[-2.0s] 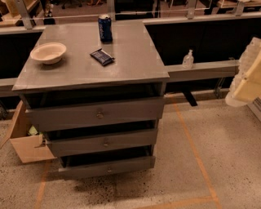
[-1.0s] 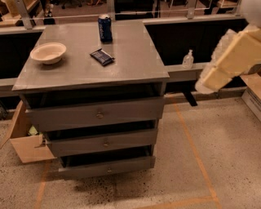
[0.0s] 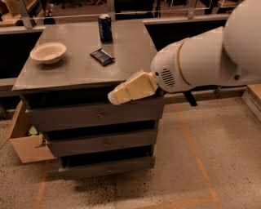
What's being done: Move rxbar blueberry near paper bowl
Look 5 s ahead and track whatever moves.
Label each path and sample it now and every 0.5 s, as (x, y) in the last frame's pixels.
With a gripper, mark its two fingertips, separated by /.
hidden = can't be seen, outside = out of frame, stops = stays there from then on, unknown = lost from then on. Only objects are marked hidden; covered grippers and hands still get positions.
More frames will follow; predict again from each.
robot gripper with yellow fingers: (112, 100)/(111, 96) (111, 88)/(111, 83) (111, 86)/(111, 82) (111, 80)/(111, 75) (111, 73)/(112, 68) (106, 71)/(107, 67) (102, 70)/(103, 66) (98, 67)/(100, 63) (95, 67)/(98, 63) (91, 67)/(95, 63) (89, 66)/(94, 61)

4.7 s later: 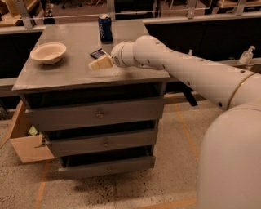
dark blue rxbar: (102, 57) (102, 57) (102, 57) (102, 57) (101, 57) (98, 57) (96, 56) (92, 54) (88, 53) (82, 53) (76, 53)
robot gripper with yellow fingers: (90, 67)/(93, 62) (89, 65)/(94, 60) (88, 64)/(96, 57) (88, 63)/(98, 55) (90, 62)/(99, 54) (92, 60)/(99, 53) (91, 59)/(97, 52) (88, 57)/(94, 51) (84, 56)/(90, 50) (79, 56)/(85, 49) (73, 55)/(78, 49)

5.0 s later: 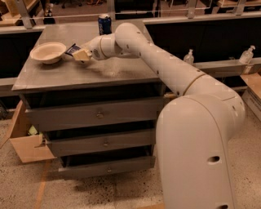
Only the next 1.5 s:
dark blue rxbar: (76, 53) (73, 54) (69, 56) (73, 62)
robot gripper with yellow fingers: (73, 55)/(78, 49) (70, 56)/(75, 50) (66, 58)/(72, 52) (65, 62)/(72, 55)

